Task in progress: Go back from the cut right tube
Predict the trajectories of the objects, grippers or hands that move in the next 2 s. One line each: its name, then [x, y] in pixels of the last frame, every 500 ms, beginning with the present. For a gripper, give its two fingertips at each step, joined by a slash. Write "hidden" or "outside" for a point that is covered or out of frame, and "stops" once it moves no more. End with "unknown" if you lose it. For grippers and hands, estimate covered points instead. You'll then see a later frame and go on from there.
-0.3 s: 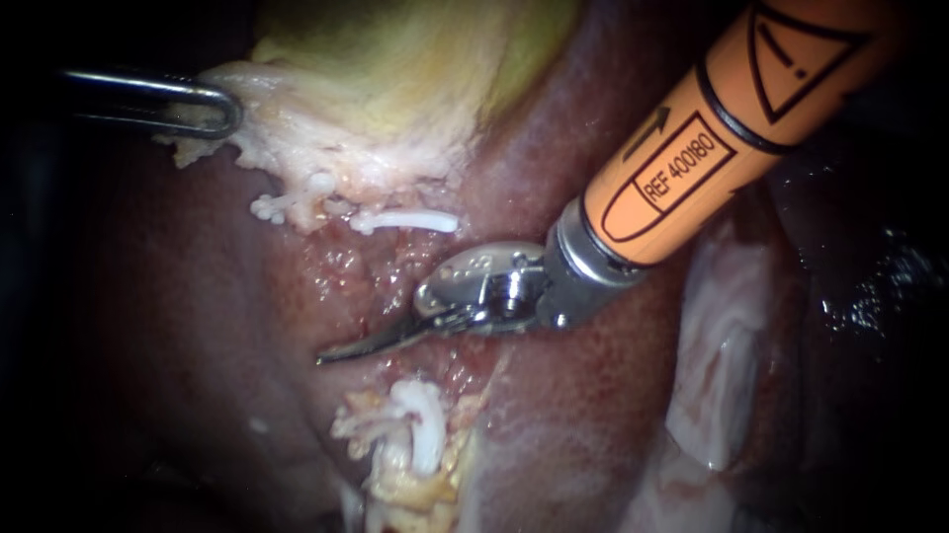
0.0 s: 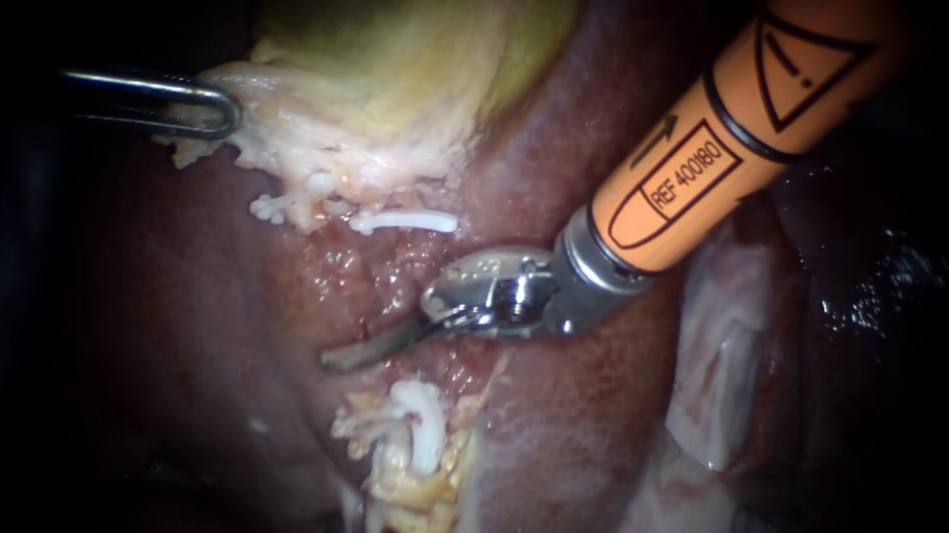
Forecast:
right gripper: [322, 358]/[331, 367] [332, 308]/[353, 373] [427, 294]/[444, 370] [523, 281]/[535, 366] [580, 272]/[590, 364]

